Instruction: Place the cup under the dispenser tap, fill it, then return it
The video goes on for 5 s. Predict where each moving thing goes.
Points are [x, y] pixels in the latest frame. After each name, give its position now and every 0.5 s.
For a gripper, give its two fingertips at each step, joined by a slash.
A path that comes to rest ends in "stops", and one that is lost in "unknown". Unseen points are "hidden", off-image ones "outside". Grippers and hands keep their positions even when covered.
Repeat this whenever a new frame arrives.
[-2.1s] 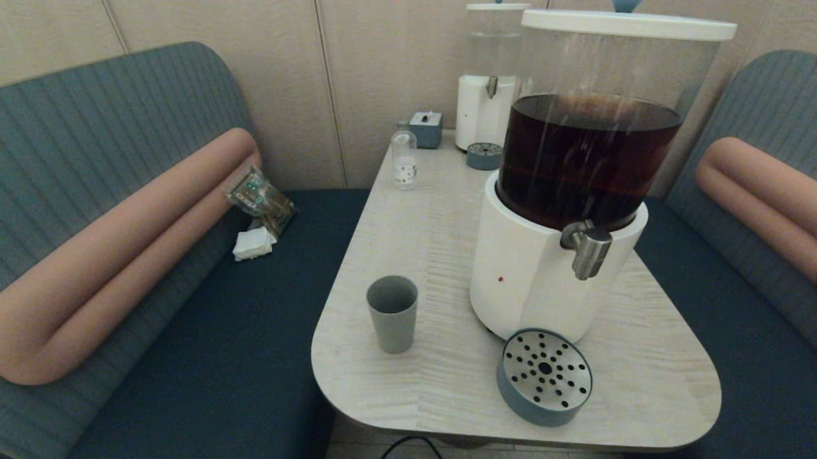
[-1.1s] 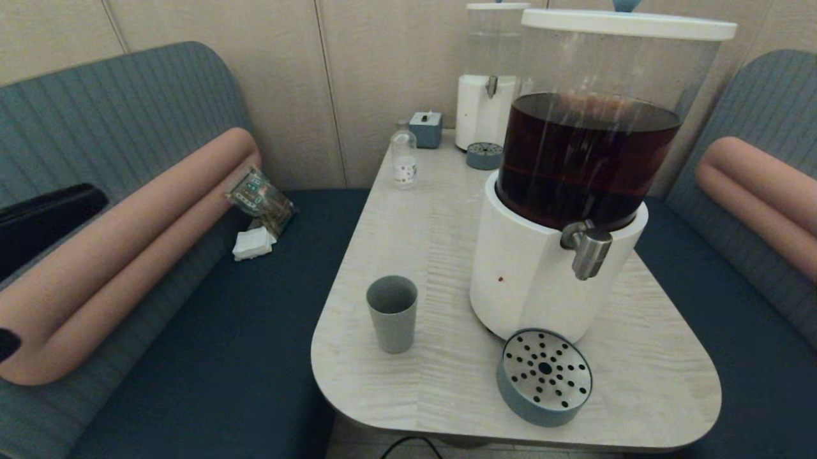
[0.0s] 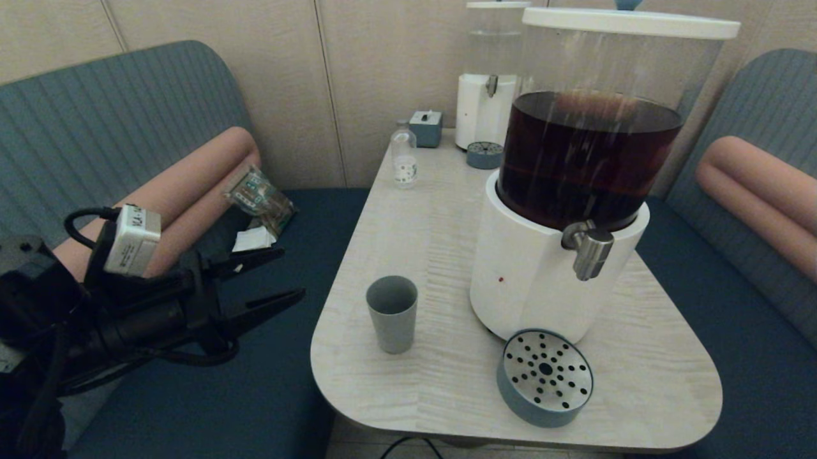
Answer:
robot's left gripper: [281, 249]/[298, 285] [282, 293]/[302, 342] [279, 299]/[300, 355] [287, 298]/[309, 354] [308, 283]/[329, 328] [344, 281]/[363, 323] [368, 284]/[386, 327] [382, 291]/[400, 335] [389, 286]/[408, 327] [396, 287]/[413, 321] [399, 291]/[412, 317]

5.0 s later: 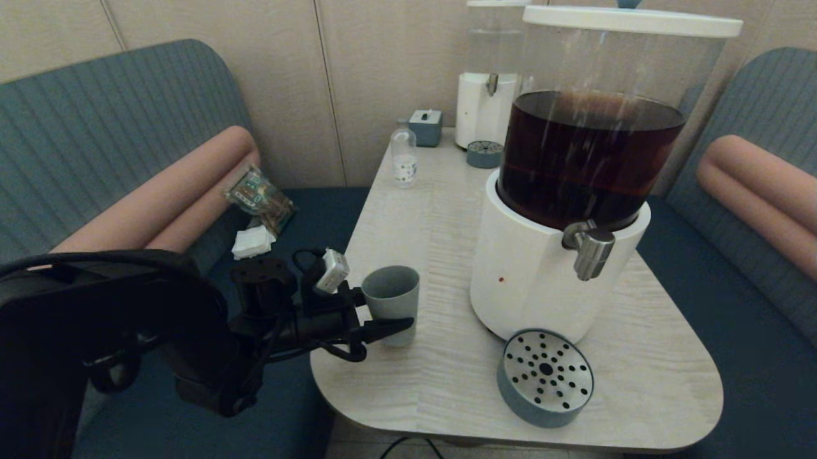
gray cup: [392, 305] [440, 305] [489, 305] [523, 321] [540, 334] [546, 330] [555, 331] stops
robot's left gripper: [399, 291]/[412, 317] [451, 305]/[469, 341] [493, 287]/[514, 323] [524, 303]/[548, 340] [539, 315]/[563, 351] [546, 313]/[569, 348] [546, 317]/[574, 360] [544, 310]/[580, 363] [537, 305]/[576, 361] [511, 316]/[550, 375] [460, 312]/[497, 371]

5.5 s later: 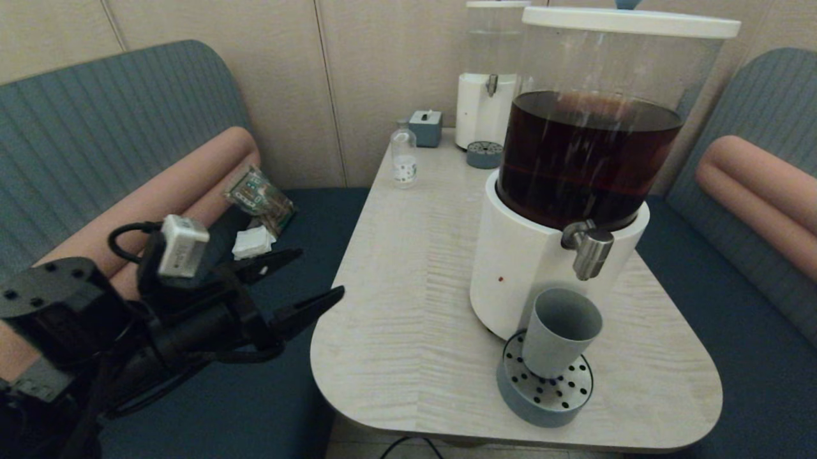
robot's left gripper: [303, 250]/[342, 287] [202, 205]/[225, 211] [24, 168]/[25, 167] outside outside outside stops
robot's right gripper: outside outside outside outside outside outside outside outside outside outside [733, 229]/[734, 228]

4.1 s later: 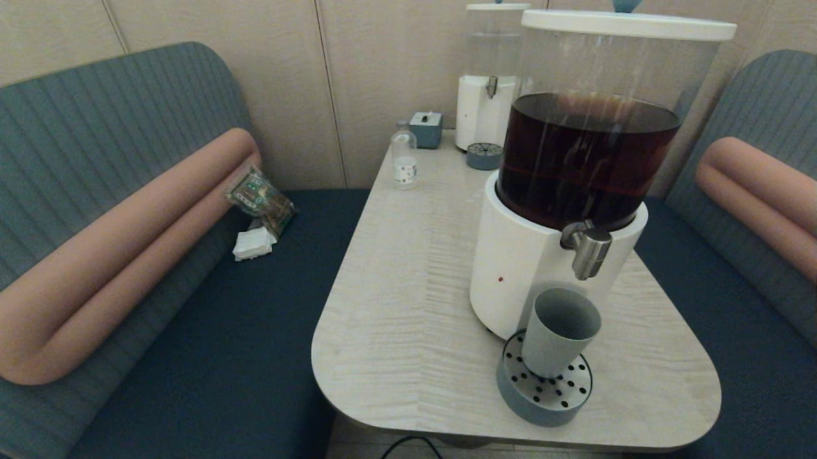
robot's right gripper: outside [815, 289]/[815, 288] [701, 216]/[702, 215] [619, 209]/[621, 208] [602, 215]/[603, 215] [597, 215]/[599, 215] [592, 217]/[594, 217] [584, 219]/[585, 219] [577, 217]/[579, 216] [568, 220]/[570, 219] [579, 200]/[580, 200]

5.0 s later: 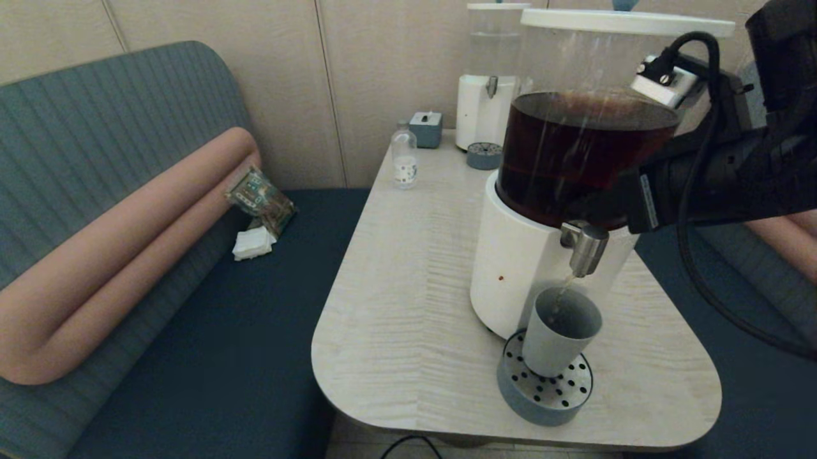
robot's right gripper: [579, 200]/[580, 200] [623, 190]/[624, 189] [739, 168]/[740, 168] [756, 116]/[757, 116] outside outside outside outside outside outside outside

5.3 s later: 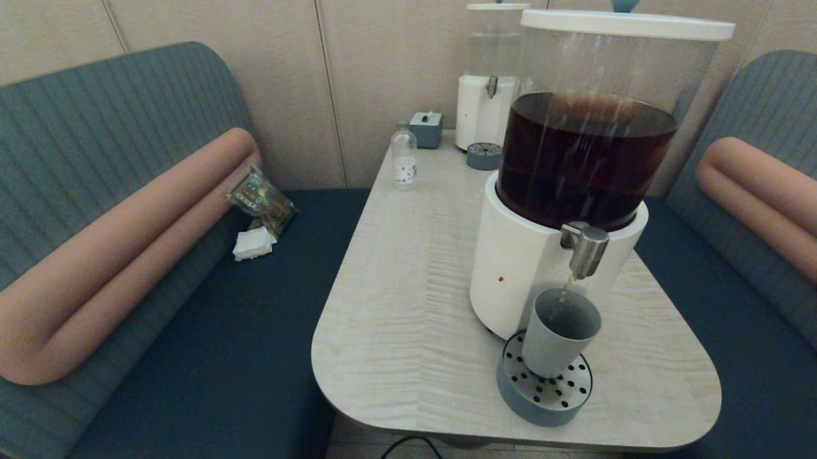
robot's left gripper: outside outside outside [100, 72]/[99, 72] [249, 224]/[250, 225] [436, 188]/[437, 190] [515, 210]/[516, 212] [539, 236]/[540, 237] [559, 240]/[559, 241] [570, 239]/[570, 241] [578, 235]/[579, 237]

